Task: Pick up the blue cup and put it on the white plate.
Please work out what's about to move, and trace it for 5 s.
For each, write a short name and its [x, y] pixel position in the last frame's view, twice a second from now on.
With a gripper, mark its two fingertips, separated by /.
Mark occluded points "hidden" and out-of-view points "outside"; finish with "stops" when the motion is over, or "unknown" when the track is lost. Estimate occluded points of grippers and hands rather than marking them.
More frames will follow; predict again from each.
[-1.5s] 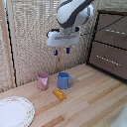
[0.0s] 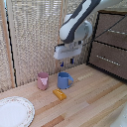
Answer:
blue cup: [64, 81] [64, 81] [64, 81] [63, 81] [65, 80] [67, 70] [58, 67] [46, 72] [31, 80] [17, 89] [8, 102]
gripper: [72, 63]/[63, 65] [72, 71]/[63, 74] [71, 76]/[62, 79] [70, 79]/[64, 80] [69, 79]/[69, 79] [72, 69]/[71, 69] [65, 62]/[65, 62] [52, 68]/[52, 68] [38, 76]/[37, 76] [20, 83]/[20, 83] [9, 101]/[8, 102]

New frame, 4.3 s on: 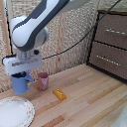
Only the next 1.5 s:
blue cup: [21, 83] [10, 98] [8, 106] [12, 105]
gripper: [27, 79]/[26, 79] [12, 93]/[12, 93] [9, 106]/[8, 107] [12, 99]/[11, 99]

